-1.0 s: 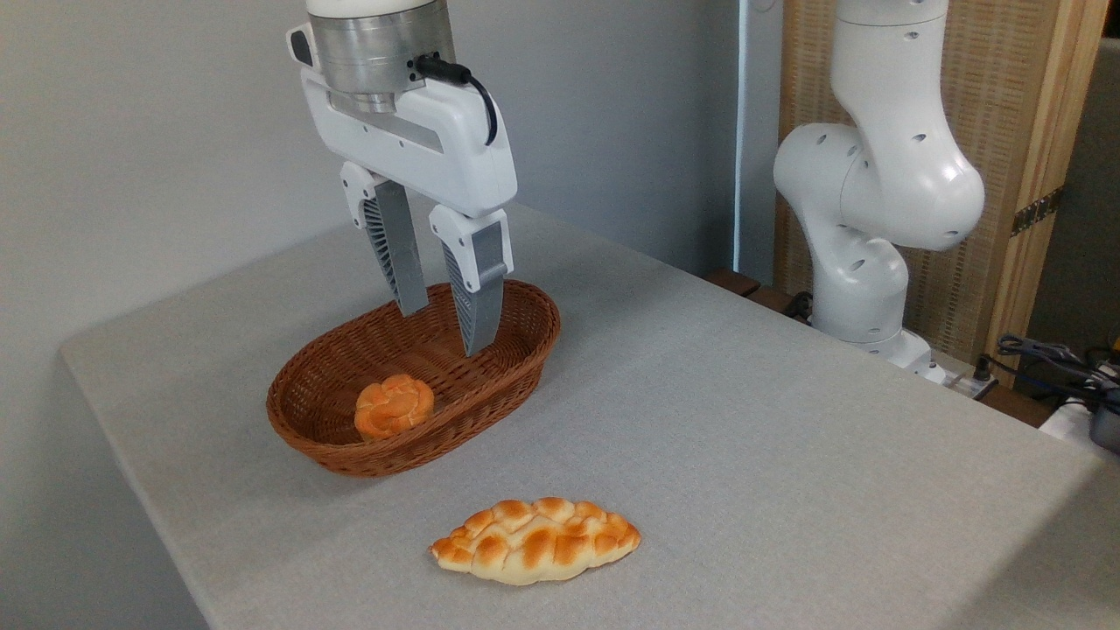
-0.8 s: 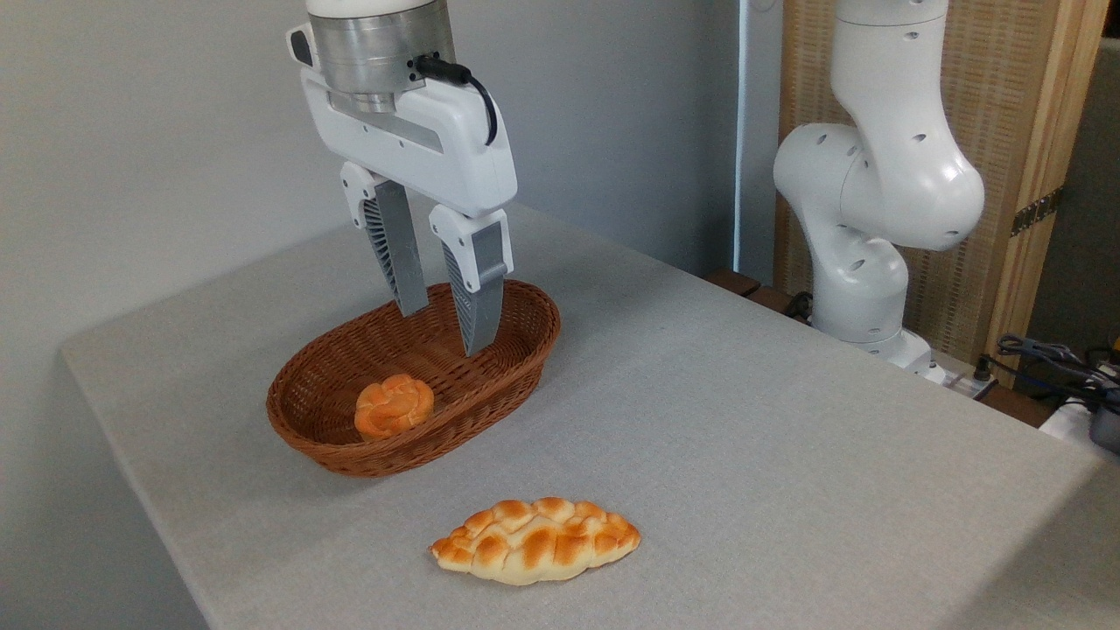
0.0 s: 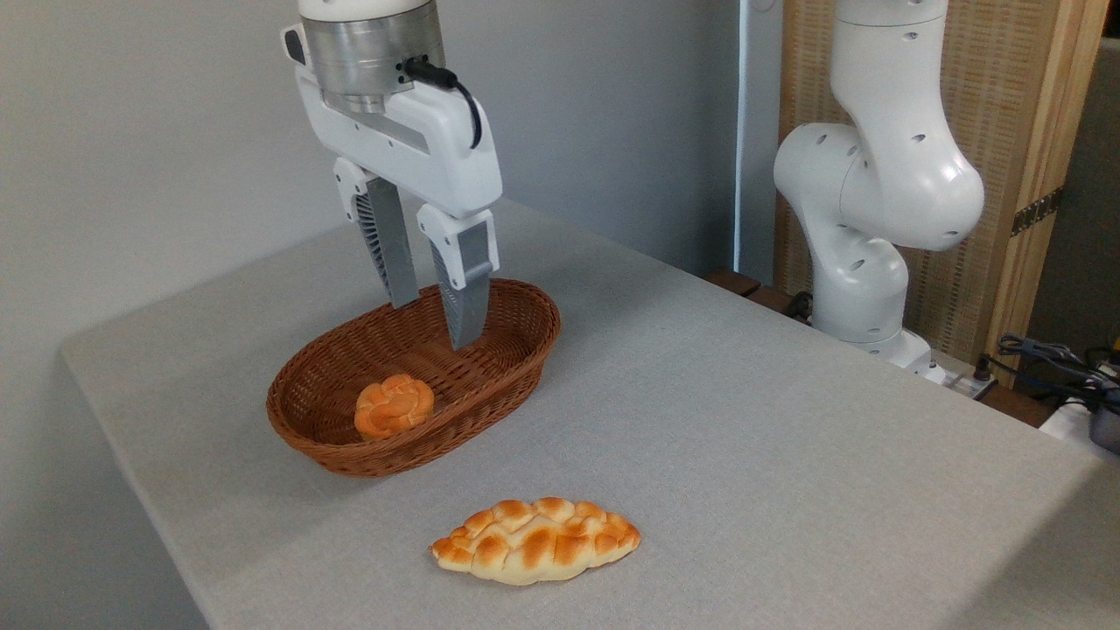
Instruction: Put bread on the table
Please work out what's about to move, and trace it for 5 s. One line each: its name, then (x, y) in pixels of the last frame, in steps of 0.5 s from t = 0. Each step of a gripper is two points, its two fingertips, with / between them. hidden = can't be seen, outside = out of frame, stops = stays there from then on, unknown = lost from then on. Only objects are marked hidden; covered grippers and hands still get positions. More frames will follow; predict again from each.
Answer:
round orange bread bun: (394, 409) (394, 409) (394, 409) (394, 410) (397, 411) (397, 411) (394, 408) (381, 394) (397, 373) (531, 399) (585, 414)
robot gripper: (404, 304)/(464, 347) (376, 334)/(422, 378) (373, 359)/(409, 404) (372, 380)/(400, 427) (380, 389)/(404, 434) (385, 397)/(401, 425) (385, 397)/(395, 415) (375, 380)/(383, 396) (389, 357)/(401, 373) (520, 385)/(533, 402) (570, 395)/(590, 421)

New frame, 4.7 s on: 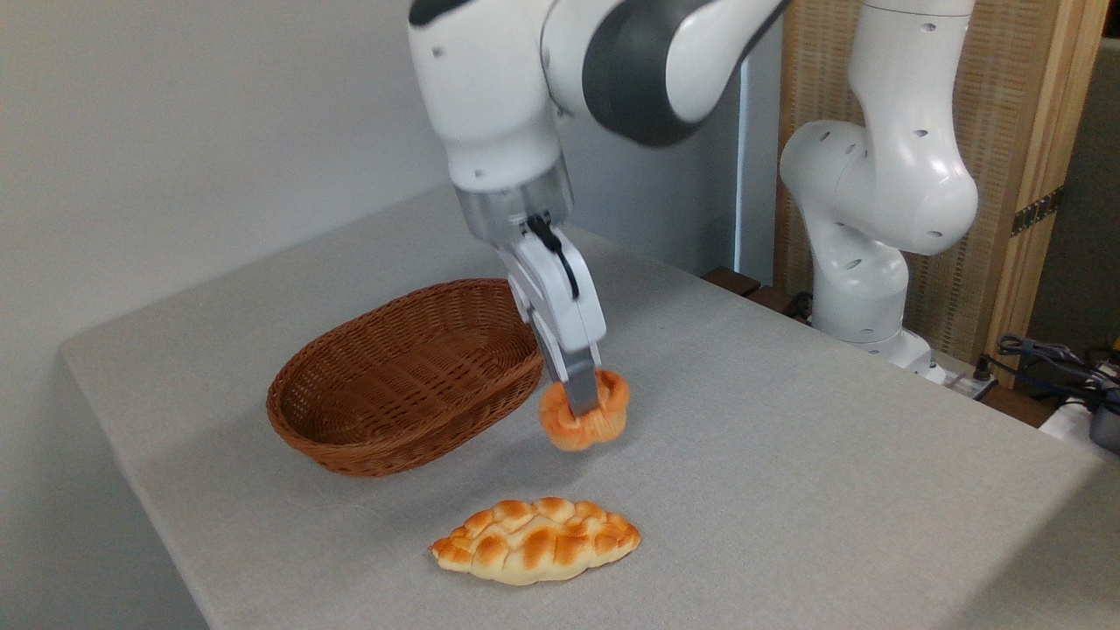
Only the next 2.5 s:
robot gripper: (572, 396)/(586, 413) (568, 394)/(593, 426) (564, 392)/(599, 438) (530, 374)/(572, 422) (440, 333)/(493, 377) (380, 313)/(437, 355)

